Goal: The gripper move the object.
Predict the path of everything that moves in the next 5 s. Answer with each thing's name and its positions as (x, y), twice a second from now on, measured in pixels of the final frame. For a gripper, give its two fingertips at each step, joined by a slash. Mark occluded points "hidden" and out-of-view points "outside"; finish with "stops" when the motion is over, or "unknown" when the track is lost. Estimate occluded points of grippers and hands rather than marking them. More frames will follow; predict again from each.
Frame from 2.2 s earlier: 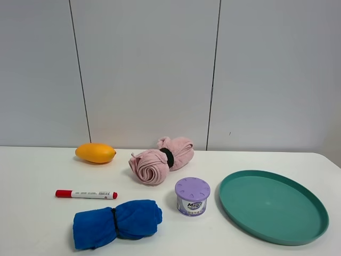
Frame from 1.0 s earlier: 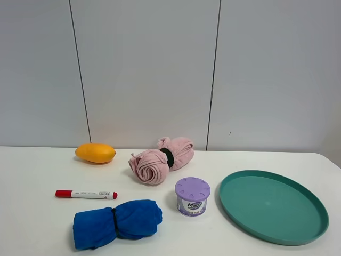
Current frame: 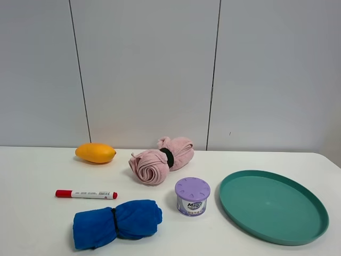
rolled pink towel with black band: (161, 161) (161, 161) (161, 161) (161, 161) (161, 161) (161, 161) (161, 161) (161, 161) (161, 160) (158, 159) (162, 146)
black robot gripper: outside outside outside (61, 86)/(104, 86) (94, 107)/(133, 114) (121, 128)/(155, 141) (144, 135)/(177, 148) (152, 149)/(183, 162) (150, 156)/(175, 167) (149, 159)/(167, 167) (157, 148)/(170, 153)

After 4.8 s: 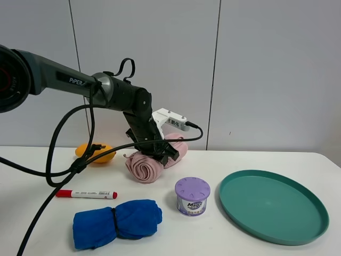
rolled pink towel with black band: (156, 158) (171, 128) (237, 93) (299, 125) (283, 177) (234, 193) (207, 214) (198, 226) (198, 228) stops
black robot gripper: (151, 159)/(164, 164) (167, 130)/(180, 135) (235, 99)/(250, 104) (306, 131)/(323, 137) (280, 187)/(291, 195) (228, 202)/(236, 210) (205, 225)/(212, 233) (198, 239)/(206, 249) (194, 241)/(204, 253) (196, 225)/(210, 236) (200, 203)/(218, 213)

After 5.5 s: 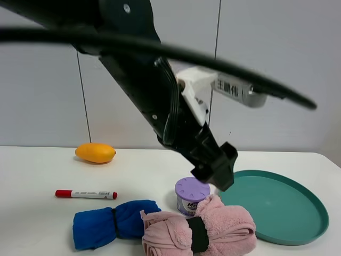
black robot gripper: (204, 180)/(226, 188) (174, 95)/(199, 102) (92, 77)/(112, 82) (10, 57)/(21, 60) outside outside outside outside outside outside outside

